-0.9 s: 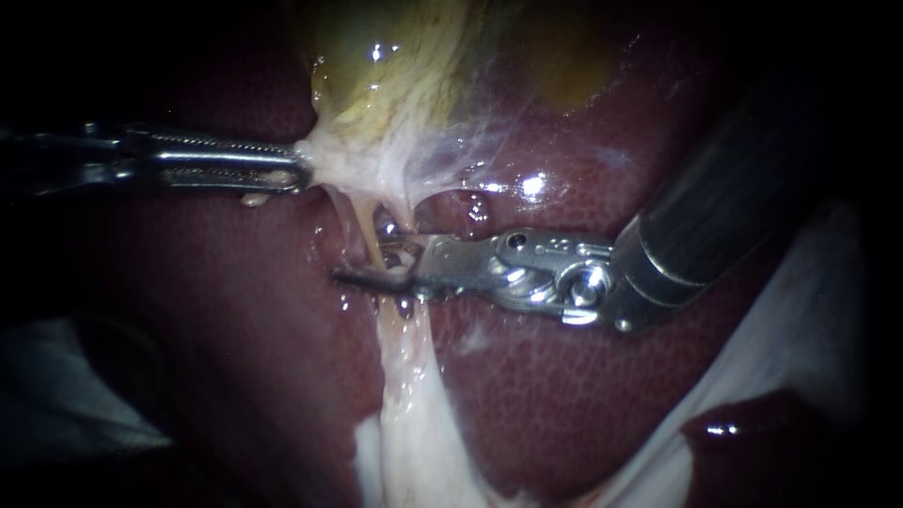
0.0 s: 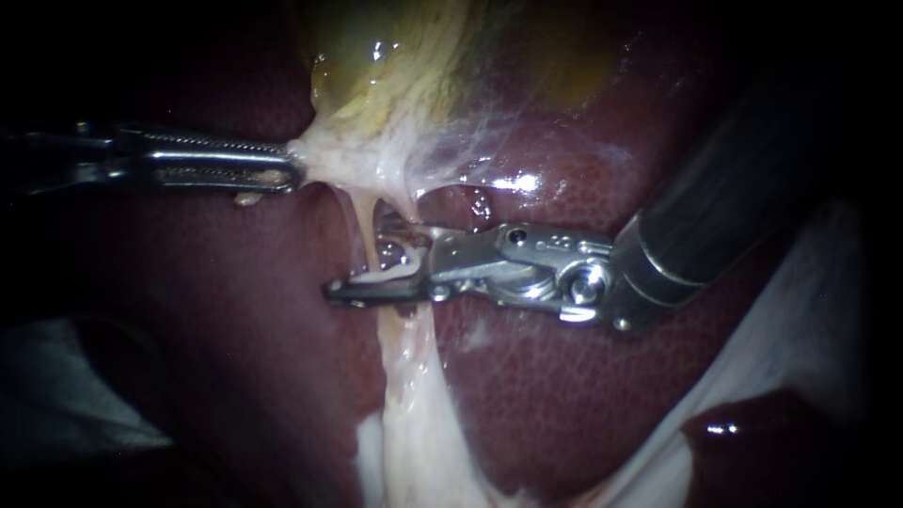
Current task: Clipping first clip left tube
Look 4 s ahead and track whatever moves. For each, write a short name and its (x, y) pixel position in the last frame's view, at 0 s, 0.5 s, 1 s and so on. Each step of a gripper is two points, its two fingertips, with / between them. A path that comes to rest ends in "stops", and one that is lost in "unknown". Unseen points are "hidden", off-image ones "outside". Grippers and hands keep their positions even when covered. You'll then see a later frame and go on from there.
white surgical clip: (389, 260) (391, 282) (409, 303) (395, 320) (384, 334) (382, 354) (385, 377) (378, 385) (370, 384)
right gripper: (326, 291)/(358, 229) (326, 322)/(351, 255) (357, 349)/(360, 278) (346, 365)/(340, 297) (337, 380)/(325, 315) (335, 401)/(321, 337) (339, 423)/(323, 360) (330, 421)/(320, 378) (319, 412)/(316, 388)

